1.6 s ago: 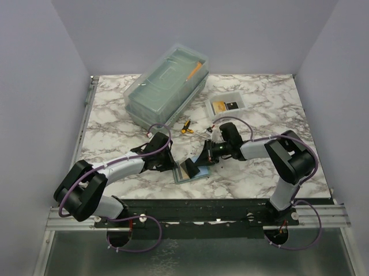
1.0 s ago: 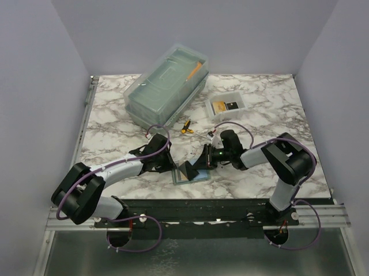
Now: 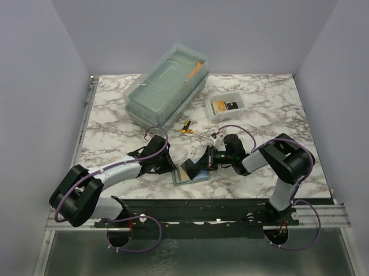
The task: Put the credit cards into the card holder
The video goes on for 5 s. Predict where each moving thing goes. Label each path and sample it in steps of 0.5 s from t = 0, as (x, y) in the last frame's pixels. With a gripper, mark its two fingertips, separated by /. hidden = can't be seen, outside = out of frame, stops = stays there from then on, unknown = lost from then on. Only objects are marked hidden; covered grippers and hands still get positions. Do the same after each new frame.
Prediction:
black credit card: (190, 169) (191, 169) (192, 169) (192, 167) (192, 167) (192, 166) (193, 166) (192, 166) (190, 169) (185, 173) (184, 174)
robot's left gripper: (171, 170)/(175, 168) (172, 170)/(175, 168) (169, 176)/(175, 172) (175, 178)/(178, 176) stops
robot's right gripper: (192, 168)/(192, 168) (189, 168)/(189, 168) (193, 167)/(193, 167) (192, 165)/(192, 165) (193, 165)/(193, 165) (193, 163)/(193, 163) (191, 165)/(191, 165) (190, 166)/(193, 166) (184, 168)/(188, 166) (183, 170)/(191, 168) (182, 173)/(189, 172)

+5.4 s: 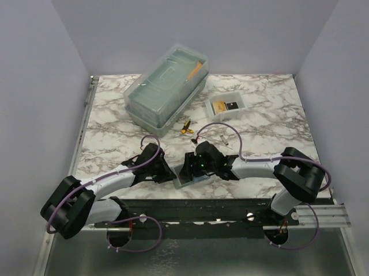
gold credit card: (219, 108) (219, 108) (219, 108) hidden hidden (224, 108) (231, 104) (230, 98) stops
robot's left gripper: (172, 178)/(175, 176) (164, 173)/(174, 168) (176, 152)/(190, 152) (175, 154)/(189, 156) (175, 155)/(189, 158) (177, 153)/(190, 155) (190, 134)/(204, 133) (212, 111)/(224, 109) (215, 99)/(226, 97) (217, 99)/(225, 96) (216, 98)/(223, 96)
robot's right gripper: (180, 173)/(188, 172) (198, 133)/(212, 133) (212, 96)/(230, 97) (214, 104)/(229, 102) (214, 110)/(228, 108) (218, 109)/(226, 108) (226, 97)/(233, 98) (225, 92)/(229, 95) (223, 89)/(226, 93) stops

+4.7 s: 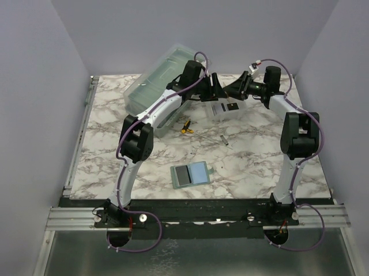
gold credit card: (228, 96) (229, 97) (229, 98) (230, 99) (230, 99) (231, 100) (231, 100) (235, 99) (235, 103) (237, 106) (237, 106)
robot's left gripper: (216, 98)/(224, 95) (215, 100)/(222, 97) (215, 99)/(223, 96) (216, 101)/(227, 98) (217, 101)/(226, 98) (216, 101)/(227, 97) (216, 101)/(227, 98) (211, 105)/(223, 101) (194, 108)/(207, 108) (188, 119)/(203, 120) (189, 117)/(203, 118)
robot's right gripper: (223, 90)/(225, 94) (226, 90)/(228, 94) (226, 92)/(228, 97) (226, 92)/(228, 97) (226, 93)/(227, 98) (226, 93)/(227, 97) (226, 94)/(228, 98) (230, 95)/(236, 98) (228, 98)/(240, 99) (226, 99)/(239, 97) (222, 107)/(233, 106)

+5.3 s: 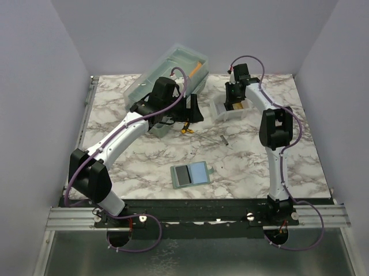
gold credit card: (238, 106) (238, 106) (238, 106) (239, 106) (238, 113) (239, 117) (241, 117) (243, 118) (245, 118) (247, 118) hidden
black credit card: (229, 106) (229, 106) (229, 106) (229, 106) (232, 115) (233, 120) (233, 120) (234, 121) (237, 119) (239, 118) hidden
small white plastic tray: (231, 107) (231, 107) (231, 107) (231, 107) (232, 116) (233, 120) stops
robot's right gripper: (226, 104)/(229, 104) (232, 102)/(232, 102) (233, 96)/(238, 96) (219, 107)/(233, 105) (227, 125)/(241, 119) (230, 116)/(242, 109) (227, 118)/(237, 111) (229, 119)/(239, 113) (233, 118)/(240, 113) (241, 114)/(243, 113) (235, 117)/(244, 112)

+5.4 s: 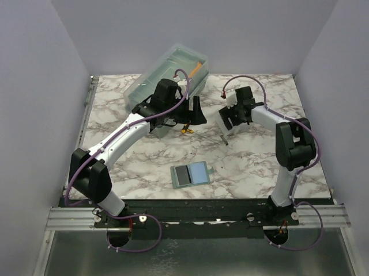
gold credit card: hidden hidden (219, 119) hidden hidden hidden (224, 110) hidden hidden hidden (227, 111)
black credit card: hidden hidden (217, 125) hidden hidden hidden (226, 116) stops
small white plastic tray: (233, 118) (224, 122) (218, 125) (218, 125) (220, 123) (225, 119) stops
robot's left gripper: (192, 119)/(206, 121) (192, 120)/(206, 122) (192, 120)/(206, 122) (192, 120)/(206, 122) (192, 120)/(206, 122) (192, 120)/(206, 122) (200, 122)/(212, 121) (211, 119)/(221, 118) (209, 118)/(218, 119) (212, 117)/(216, 117) (212, 116)/(214, 117)
robot's right gripper: (225, 126)/(235, 120) (212, 131)/(220, 121) (220, 119)/(228, 111) (216, 128)/(223, 119) (220, 121)/(224, 115) (228, 112)/(230, 109) (224, 113)/(230, 110) (224, 106)/(233, 105) (221, 118)/(230, 114) (225, 111)/(233, 105) (227, 113)/(231, 108)

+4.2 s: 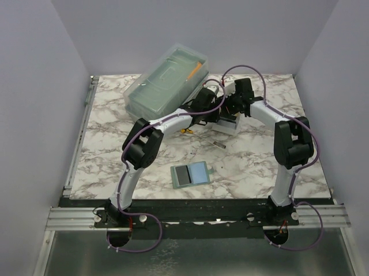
gold credit card: hidden hidden (227, 111) (227, 114) (226, 116) hidden hidden (227, 113) (228, 114) (230, 116) (232, 118)
robot's left gripper: (211, 117)/(217, 118) (212, 116)/(215, 117) (212, 116)/(214, 116) (213, 118)/(215, 118) (212, 118)/(214, 119) (211, 118)/(214, 119) (212, 115)/(214, 115) (210, 116)/(212, 116) (211, 118)/(213, 118) (207, 118)/(214, 119) (203, 111)/(215, 110)
robot's right gripper: (222, 113)/(231, 107) (227, 111)/(232, 105) (227, 113)/(232, 109) (226, 117)/(233, 110) (226, 119)/(233, 112) (227, 117)/(234, 111) (228, 110)/(231, 107) (230, 108)/(234, 105) (225, 119)/(236, 110) (221, 123)/(230, 115) (220, 126)/(230, 119)

